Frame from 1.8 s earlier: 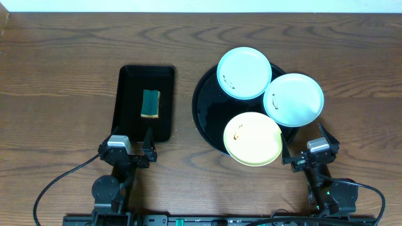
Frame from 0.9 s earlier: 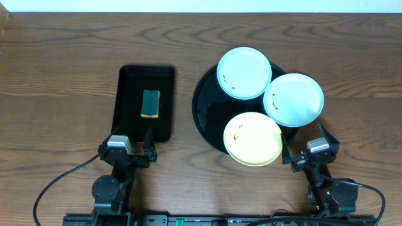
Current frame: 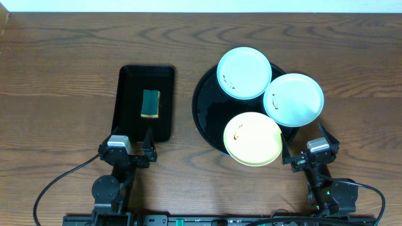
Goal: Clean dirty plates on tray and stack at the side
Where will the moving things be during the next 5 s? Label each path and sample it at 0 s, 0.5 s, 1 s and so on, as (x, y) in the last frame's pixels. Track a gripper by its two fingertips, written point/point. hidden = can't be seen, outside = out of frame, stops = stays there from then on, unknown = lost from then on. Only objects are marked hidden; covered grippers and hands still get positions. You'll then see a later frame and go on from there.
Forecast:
yellow plate: (253, 139) (253, 139) (253, 139) (253, 139) (253, 138) (251, 136) (245, 124) (243, 125) stops
robot's right gripper: (282, 134)/(316, 124) (287, 131)/(321, 123) (295, 88)/(333, 87) (288, 111)/(288, 111) (272, 148)/(286, 151) (272, 146)/(274, 147) (272, 122)/(272, 122) (272, 132)/(272, 132) (267, 136)/(274, 137) (268, 134)/(269, 134) (267, 134)/(269, 134)

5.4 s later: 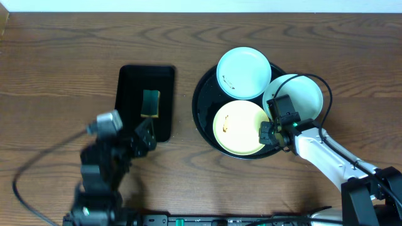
green and yellow sponge: (150, 104) (150, 104) (150, 104) (150, 105) (150, 104) (150, 104) (150, 104) (150, 104) (149, 98) (146, 88) (158, 89)
robot's left gripper: (123, 121)/(150, 116) (133, 95)/(159, 90) (143, 116)/(159, 113) (140, 112)/(158, 108) (141, 104)/(159, 101) (139, 109)/(159, 106) (139, 111)/(159, 108) (139, 111)/(159, 107) (147, 105)/(152, 104) (142, 89)/(144, 88) (150, 88)/(151, 88)

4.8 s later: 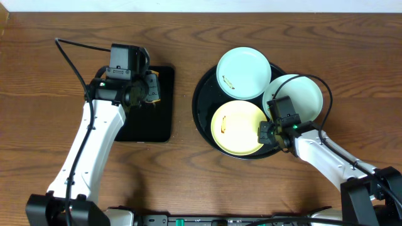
green and yellow sponge: (151, 87) (168, 93) (204, 105) (224, 114) (225, 116) (225, 121) (226, 125) (232, 130) (233, 108) (194, 87) (150, 102)
robot's left gripper: (149, 86)/(150, 85) (160, 91)/(161, 91) (207, 99)/(208, 99) (223, 116)/(224, 117) (224, 116)/(225, 117) (223, 122)/(224, 123) (224, 125)/(226, 126) (230, 132)/(231, 132) (243, 100)/(244, 100) (186, 92)/(188, 92) (139, 110)/(159, 108)

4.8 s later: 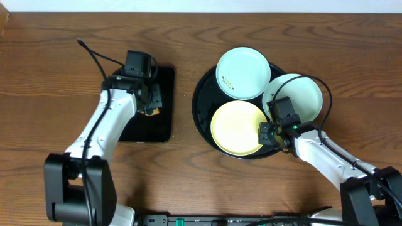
yellow plate: (239, 128) (246, 116) (252, 103) (249, 80) (258, 70) (276, 70) (311, 78) (347, 86) (353, 88) stops
light blue plate: (293, 100) (292, 100) (292, 99) (292, 99) (292, 99) (292, 99) (292, 99) (292, 99) (292, 100) (290, 102) (283, 107)
green and yellow sponge: (151, 100) (150, 106) (148, 111) stops
robot's left gripper: (148, 101)/(150, 101) (137, 112)/(161, 110) stops
robot's right gripper: (264, 134)/(268, 134) (266, 132)/(266, 132) (280, 98)/(280, 98) (273, 76)/(273, 76) (266, 80)/(266, 80) (314, 62)/(314, 62) (395, 88)/(395, 88) (364, 85)/(390, 100) (328, 76)/(351, 83) (318, 97)/(327, 98) (311, 109)/(311, 109)

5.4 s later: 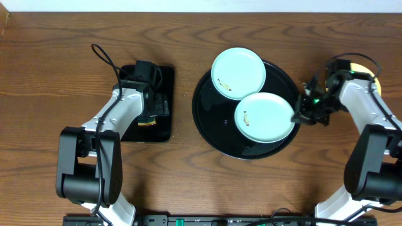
light blue plate: (264, 117) (247, 126) (246, 129) (249, 126) (252, 122) (253, 121) stops
green and yellow sponge: (148, 112) (148, 112) (148, 112) (148, 112) (148, 112) (148, 111) (149, 111) (148, 109) (144, 104) (141, 100) (150, 95)
robot's left gripper: (136, 112)/(161, 110) (136, 112)/(161, 110) (136, 112)/(161, 110) (136, 112)/(161, 110) (136, 112)/(161, 110) (136, 112)/(161, 110) (141, 118)/(156, 116) (141, 104)/(156, 103) (149, 112)/(150, 112) (139, 99)/(140, 99) (145, 96)/(147, 96)
robot's right gripper: (293, 120)/(293, 120) (268, 117)/(278, 118) (268, 116)/(278, 115) (266, 115)/(266, 115) (279, 119)/(279, 119) (280, 118)/(280, 118) (281, 118)/(281, 118) (281, 118)/(282, 118) (279, 117)/(287, 118) (281, 118)/(285, 118) (279, 116)/(279, 116)

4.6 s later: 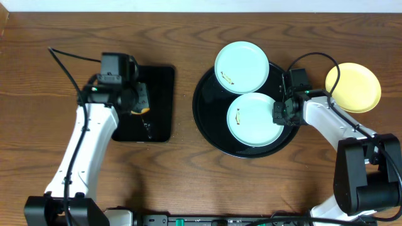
green and yellow sponge: (140, 99) (152, 95) (175, 90) (218, 97) (231, 106) (232, 109) (232, 110) (232, 111) (234, 113) (239, 110) (240, 81)
robot's left gripper: (138, 97)/(139, 96) (146, 96)/(147, 96) (170, 88)/(172, 88) (220, 95)/(222, 96) (236, 110)/(237, 110) (232, 106)/(234, 107) (232, 107)/(234, 108) (231, 110)/(232, 110) (233, 110)/(234, 111) (243, 123)/(244, 123) (244, 74)/(245, 74)
robot's right gripper: (280, 118)/(287, 118) (277, 116)/(277, 116) (275, 115)/(275, 115) stops

